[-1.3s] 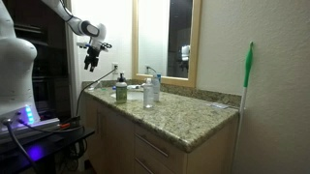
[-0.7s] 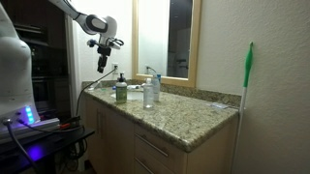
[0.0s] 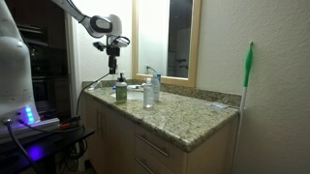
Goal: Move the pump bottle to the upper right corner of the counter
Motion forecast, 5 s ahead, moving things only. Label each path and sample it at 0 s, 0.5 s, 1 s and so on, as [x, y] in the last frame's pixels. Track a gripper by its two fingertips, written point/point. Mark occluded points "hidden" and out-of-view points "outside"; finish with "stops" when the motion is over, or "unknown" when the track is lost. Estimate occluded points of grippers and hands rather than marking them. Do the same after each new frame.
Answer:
green pump bottle: [121, 90] [121, 90] [121, 90] [121, 90] [123, 86] [126, 82] [129, 78] [133, 72] [137, 66] [141, 67] [141, 71]
gripper: [112, 74]/[114, 74] [115, 75]/[119, 75] [115, 75]/[121, 77] [118, 75]/[124, 76] [119, 77]/[123, 77] [124, 77]/[125, 77] [128, 70]/[128, 70] [132, 46]/[132, 45] [134, 51]/[134, 50] [140, 61]/[141, 60] [141, 63]/[141, 62]

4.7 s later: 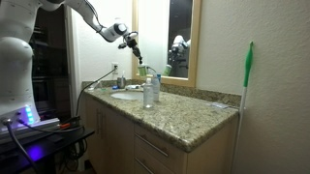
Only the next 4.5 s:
green pump bottle: [142, 69] [141, 72] [142, 74] [141, 77] [140, 80] [140, 82] [141, 82] [142, 83] [143, 83] [144, 84]
gripper: [141, 60]/[141, 60] [140, 64]/[141, 64] [141, 65]/[142, 65] [141, 72]/[142, 72] [141, 74]/[142, 74] [140, 73]/[141, 73] [140, 74]/[141, 74] [141, 74]/[142, 74] [142, 75]/[145, 74] [143, 76]/[150, 73]

